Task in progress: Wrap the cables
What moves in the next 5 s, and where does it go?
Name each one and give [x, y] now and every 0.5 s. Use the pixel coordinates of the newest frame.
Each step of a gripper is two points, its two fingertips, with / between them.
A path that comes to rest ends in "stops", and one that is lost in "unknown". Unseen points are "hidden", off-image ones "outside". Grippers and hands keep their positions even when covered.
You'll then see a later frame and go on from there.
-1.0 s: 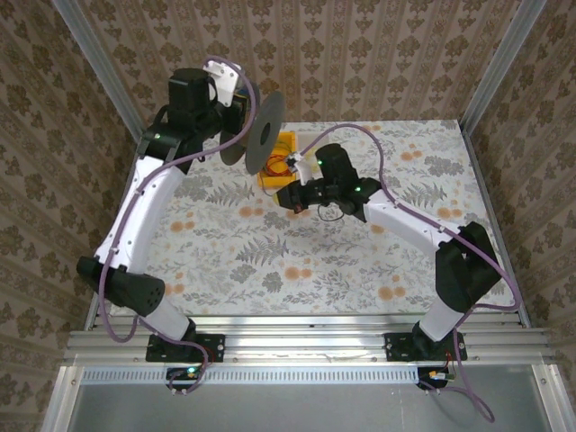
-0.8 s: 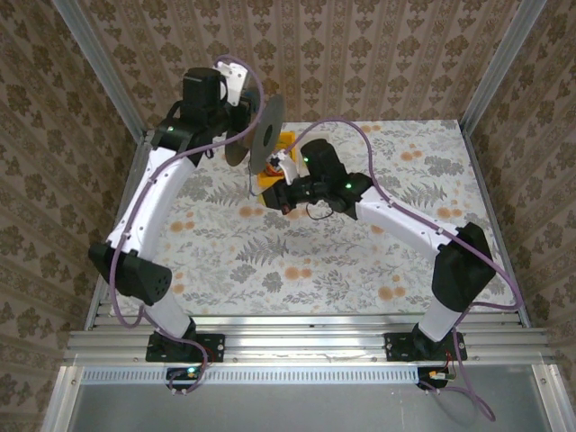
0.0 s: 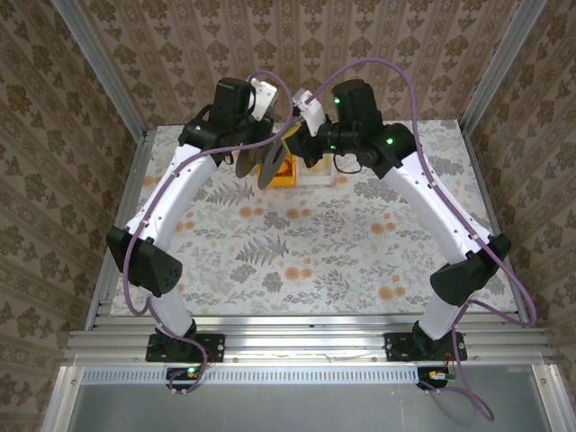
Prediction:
dark grey spool: [262, 158] [265, 170] [262, 172] [264, 171] [267, 170] [273, 168] [282, 166] [287, 162] [294, 161] [294, 165] [299, 195]
thin blue cable: [264, 155] [272, 157] [266, 162] [267, 161] [268, 160] [271, 160] [276, 160] [281, 157] [288, 155] [287, 162] [294, 196]
robot's left gripper: [262, 119]/[264, 120] [266, 142]/[268, 143] [259, 143]/[261, 145] [257, 141]/[258, 143] [258, 140]/[259, 142] [269, 137]/[270, 138] [273, 137]/[275, 139] [278, 127]/[279, 129] [283, 129]/[284, 131] [269, 121]/[277, 131] [202, 104]/[235, 124]
robot's right gripper: [284, 140]/[285, 139] [306, 136]/[307, 135] [307, 157]/[307, 156] [307, 156]/[307, 155] [307, 155]/[307, 154] [313, 155]/[314, 150] [330, 156]/[337, 143] [332, 183]/[334, 165] [320, 180]/[319, 170] [318, 179]/[318, 178] [319, 197]/[319, 197]

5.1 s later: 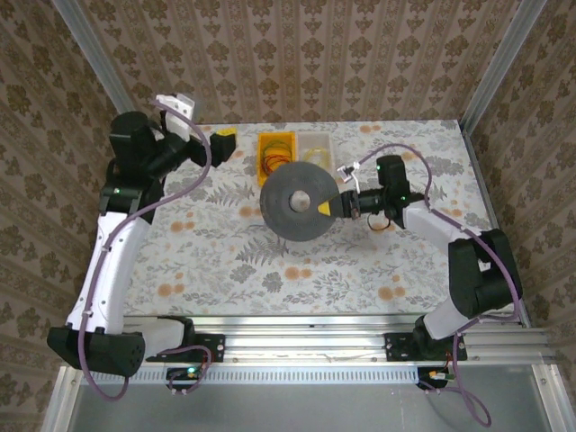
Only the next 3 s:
dark grey spool: [300, 202] [300, 234] stops
thin blue cable: [295, 203] [294, 238] stops
robot's left gripper: [200, 111]/[233, 130] [190, 139]/[225, 150] [188, 142]/[223, 152] [182, 147]/[218, 156] [164, 198]/[200, 198] [158, 222]/[190, 216] [166, 208]/[197, 204]
robot's right gripper: [319, 208]/[319, 208] [316, 237]/[316, 237] [317, 236]/[323, 240] [331, 224]/[350, 229] [379, 201]/[411, 196] [383, 208]/[414, 206] [385, 203]/[416, 203]

